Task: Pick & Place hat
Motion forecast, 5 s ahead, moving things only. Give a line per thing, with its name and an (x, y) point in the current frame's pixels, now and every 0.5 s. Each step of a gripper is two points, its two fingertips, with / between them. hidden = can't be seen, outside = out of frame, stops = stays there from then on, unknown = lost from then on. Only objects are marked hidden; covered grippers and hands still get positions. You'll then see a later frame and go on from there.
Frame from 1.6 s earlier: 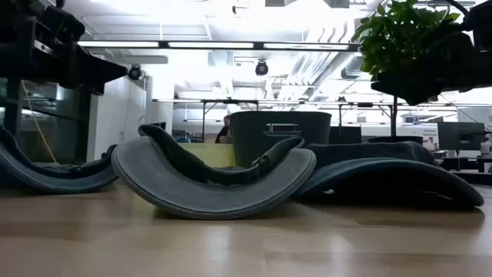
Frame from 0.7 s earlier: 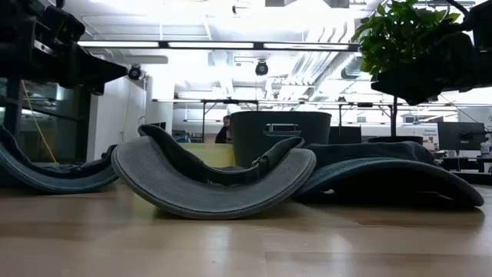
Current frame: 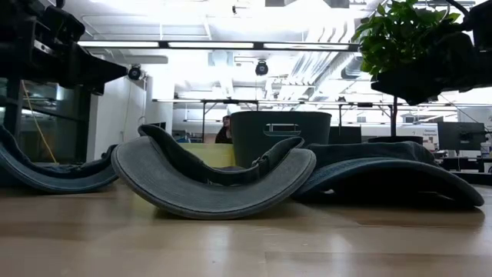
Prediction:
robot's left gripper: (125, 76)/(125, 76) (125, 76)/(125, 76) (125, 76)/(125, 76) (123, 73)/(123, 73) (125, 75)/(125, 75) (133, 67)/(131, 61) (128, 44)/(127, 24) (128, 45)/(130, 28) (130, 54)/(135, 39) (98, 65)/(112, 53) (54, 59)/(77, 49)

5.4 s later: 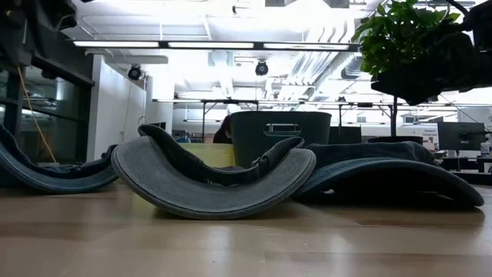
robot's left gripper: (14, 64)/(44, 57) outside/(38, 80) outside/(35, 82) outside/(4, 100) outside (3, 95)/outside outside (10, 127)/outside (31, 137)/outside (43, 153)/outside (44, 160)/outside

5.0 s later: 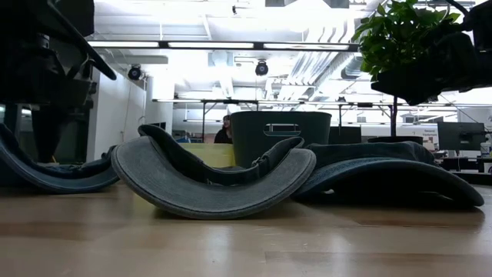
dark blue baseball cap: (48, 162) (49, 162) (49, 162) (49, 161) (47, 159) (49, 145) (61, 114) (69, 83) (99, 73) (154, 71) (184, 62)
robot's left gripper: (44, 160)/outside (45, 160)/outside (42, 161)/outside (36, 162)/outside (10, 165)/(0, 167) outside (36, 109)/(34, 109) (63, 61)/(63, 60) (109, 59)/(109, 59) (164, 54)/(165, 54) (194, 42)/(195, 42)

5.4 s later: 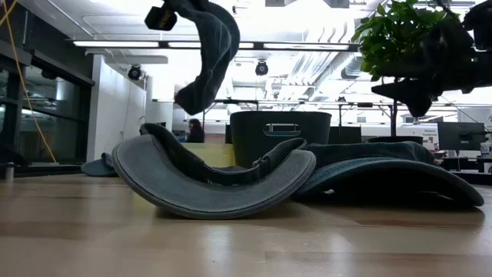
dark blue baseball cap: (208, 54) (211, 52) (215, 49) (215, 44) (216, 39) (214, 35) (212, 31) (213, 31) (217, 35) (220, 39) (221, 41)
robot's left gripper: (211, 27)/(211, 26) (211, 27)/(212, 26) (212, 26)/(213, 25) (211, 26)/(211, 26) (208, 34)/(208, 34) (208, 35)/(208, 35) (202, 38)/(202, 38) (202, 38)/(202, 38) (203, 37)/(203, 38) (206, 35)/(202, 38) (205, 37)/(200, 40)
robot's right gripper: (376, 72)/(372, 88) (371, 48)/(367, 67) (324, 8)/(320, 25) outside/(288, 4) outside (279, 9)/outside (261, 23)/(255, 6) (251, 31)/(246, 14) (254, 30)/(253, 29) (258, 31)/(258, 30) (260, 33)/(259, 33)

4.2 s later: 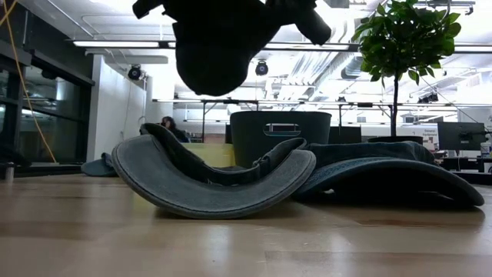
dark blue baseball cap: (220, 38) (221, 40) (221, 42) (230, 48) (244, 51) (238, 54) (224, 67) (210, 79) (207, 80) (208, 82) (208, 84)
robot's left gripper: (207, 35)/(203, 37) (205, 36)/(202, 39) (206, 36)/(198, 41) (201, 33)/(200, 40) (193, 40)/(210, 34) (189, 32)/(212, 17) (166, 30)/(179, 7) (173, 44)/(175, 21) (186, 52)/(188, 30) (197, 65)/(198, 45) (209, 68)/(209, 48)
robot's right gripper: (255, 29)/(255, 29) (259, 31)/(259, 31) (260, 34)/(260, 34) (267, 43)/(267, 43) (269, 43)/(269, 43) (264, 48)/(264, 48) (250, 49)/(250, 49) (242, 69)/(242, 69) (242, 67)/(242, 66) (243, 69)/(242, 69) (241, 71)/(241, 71)

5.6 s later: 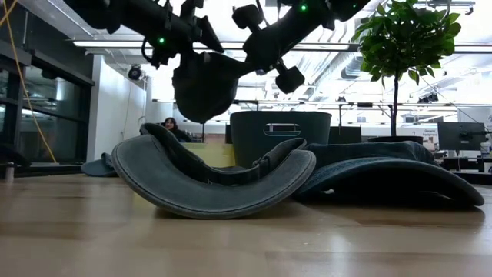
dark blue baseball cap: (208, 85) (207, 87) (208, 83) (208, 81) (205, 89) (204, 109) (201, 128) (203, 142) (202, 150) stops
robot's left gripper: (222, 68)/(223, 53) (222, 67)/(222, 66) (222, 67)/(222, 67) (220, 70)/(220, 69) (201, 79)/(201, 79) (180, 97)/(181, 97) (169, 114)/(170, 114) (174, 131)/(174, 131) (172, 141)/(175, 139) (164, 143)/(183, 132) (152, 123)/(170, 112)
robot's right gripper: (242, 72)/(242, 72) (243, 72)/(242, 72) (242, 71)/(238, 60) (251, 71)/(247, 53) (261, 57)/(260, 39) (293, 33)/(299, 22) (315, 40)/(319, 40) (318, 41)/(322, 42) stops

